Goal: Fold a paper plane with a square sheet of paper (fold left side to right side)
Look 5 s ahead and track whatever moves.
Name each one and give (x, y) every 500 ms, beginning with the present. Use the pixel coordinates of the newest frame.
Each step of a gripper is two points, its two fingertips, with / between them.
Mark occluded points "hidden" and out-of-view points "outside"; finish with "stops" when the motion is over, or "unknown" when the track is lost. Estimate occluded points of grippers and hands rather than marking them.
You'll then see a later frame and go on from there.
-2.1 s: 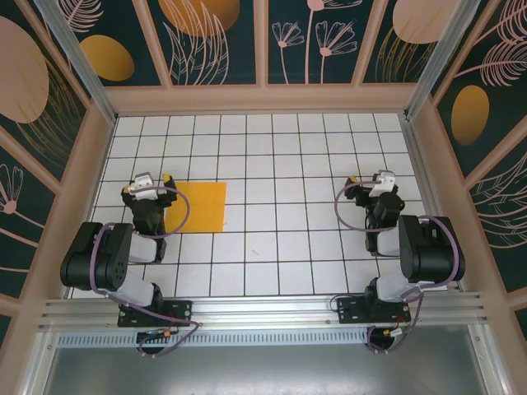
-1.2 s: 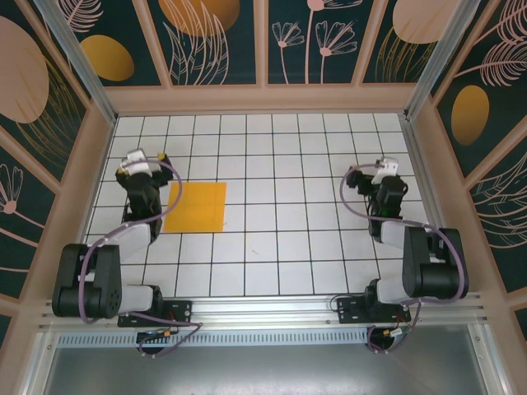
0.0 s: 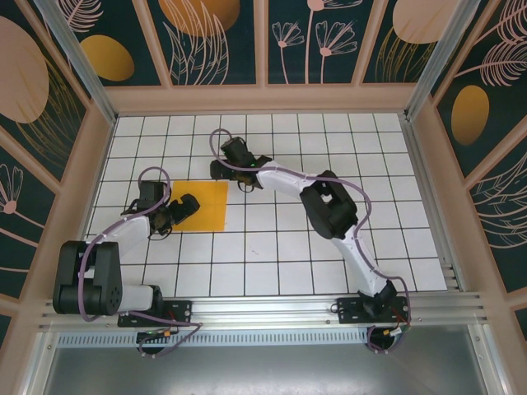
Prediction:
orange paper sheet: (198, 206) (198, 206) (198, 206) (205, 204) (213, 202) (221, 200) (236, 188) (252, 173) (266, 163) (270, 174) (272, 186)
robot's left gripper: (174, 222)/(195, 206) (175, 221)/(195, 206) (175, 221)/(195, 205) (175, 221)/(196, 205) (177, 220)/(197, 205) (175, 204)/(195, 190) (192, 176)/(206, 168) (222, 144)/(228, 151) (248, 142)/(247, 155) (249, 157)/(249, 158) (249, 188)/(249, 188)
robot's right gripper: (217, 169)/(238, 169) (211, 175)/(231, 173) (211, 183)/(230, 181) (208, 189)/(226, 186) (208, 195)/(218, 194) (220, 199)/(225, 198) (269, 169)/(272, 168) (284, 156)/(285, 153) (279, 165)/(279, 162) (289, 156)/(291, 151) (310, 166)/(327, 166)

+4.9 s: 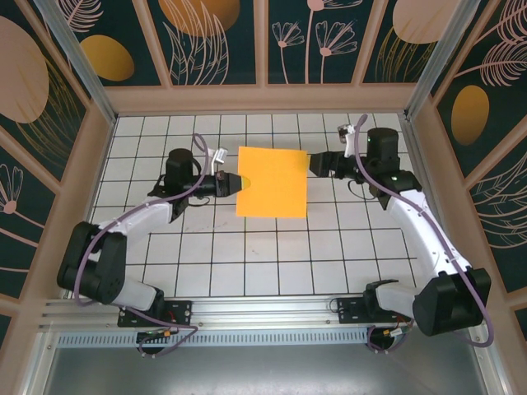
orange paper sheet: (273, 183) (268, 200) (268, 204) (268, 204) (272, 204) (276, 203) (277, 202) stops
robot's left gripper: (249, 183)/(249, 183) (249, 201)/(249, 201) (248, 202)/(248, 202) (248, 202)/(248, 202) (252, 198)/(258, 193) (262, 196)/(269, 191) (265, 193)/(271, 188) (266, 194)/(272, 189) (256, 193)/(266, 187) (263, 196)/(276, 191) (262, 199)/(275, 195)
robot's right gripper: (309, 160)/(325, 158) (305, 183)/(322, 186) (283, 186)/(299, 191) (272, 186)/(288, 190) (272, 186)/(288, 190) (273, 181)/(287, 188) (273, 173)/(282, 180) (269, 181)/(273, 185) (280, 183)/(280, 184) (286, 189)/(287, 190) (286, 189)/(292, 193)

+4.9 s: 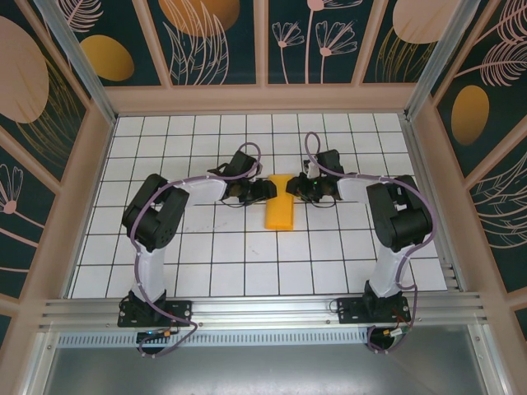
robot's right gripper: (286, 190)/(290, 192) (307, 182)/(316, 187) (310, 188)/(320, 193) (310, 189)/(320, 195) (310, 191)/(319, 196) (310, 191)/(319, 197) (305, 193)/(315, 198) (299, 197)/(307, 202) (294, 195)/(299, 198) (286, 200)/(288, 201) (286, 202)/(288, 203)

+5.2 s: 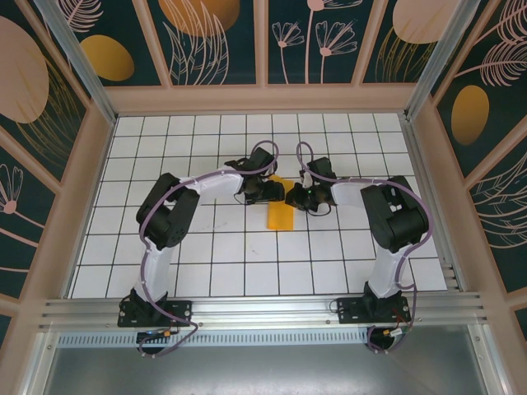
robot's left gripper: (261, 199)/(279, 197) (271, 196)/(279, 193) (271, 197)/(280, 194) (275, 196)/(281, 194) (274, 200)/(279, 199) (272, 203)/(277, 202) (272, 203)/(277, 202) (272, 204)/(278, 203) (274, 214)/(279, 214) (277, 219)/(283, 220) (282, 227)/(288, 227)
robot's right gripper: (286, 202)/(288, 203) (286, 202)/(288, 203) (286, 202)/(288, 203) (285, 202)/(288, 203) (285, 202)/(288, 203) (285, 201)/(287, 202) (276, 181)/(278, 182) (276, 188)/(277, 189) stops

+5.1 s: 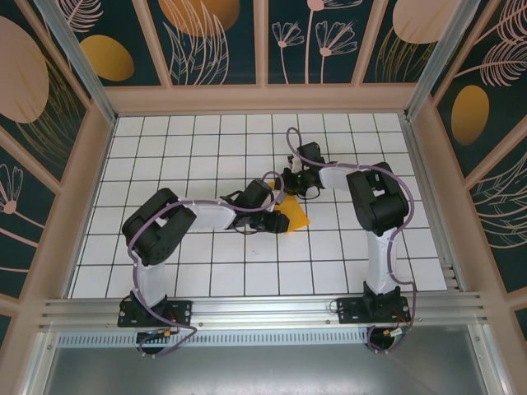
robot's left gripper: (283, 227)/(288, 228) (284, 237)/(290, 238) (279, 214)/(285, 214) (279, 220)/(285, 220) (279, 220)/(285, 220) (279, 220)/(285, 220) (282, 215)/(289, 214) (278, 208)/(286, 208) (274, 199)/(283, 198) (269, 187)/(279, 185) (263, 173)/(273, 171)
robot's right gripper: (275, 188)/(277, 189) (275, 188)/(277, 189) (275, 188)/(277, 189) (275, 187)/(278, 189) (292, 169)/(295, 170) (296, 216)/(297, 216) stops

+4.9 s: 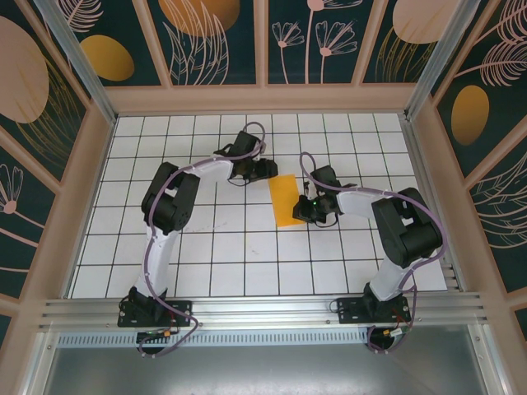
robot's left gripper: (264, 175)/(274, 173) (245, 168)/(256, 166) (255, 191)/(264, 189) (271, 206)/(280, 204) (269, 210)/(279, 208) (269, 210)/(279, 208) (269, 210)/(279, 208) (269, 210)/(279, 208) (269, 210)/(279, 208) (269, 210)/(279, 208) (264, 208)/(276, 207)
robot's right gripper: (295, 217)/(296, 218) (290, 221)/(292, 222) (290, 196)/(300, 200) (297, 199)/(307, 203) (298, 200)/(309, 205) (294, 205)/(303, 210) (294, 209)/(302, 214) (293, 211)/(300, 215) (291, 211)/(298, 215) (290, 205)/(297, 210) (289, 204)/(295, 209)

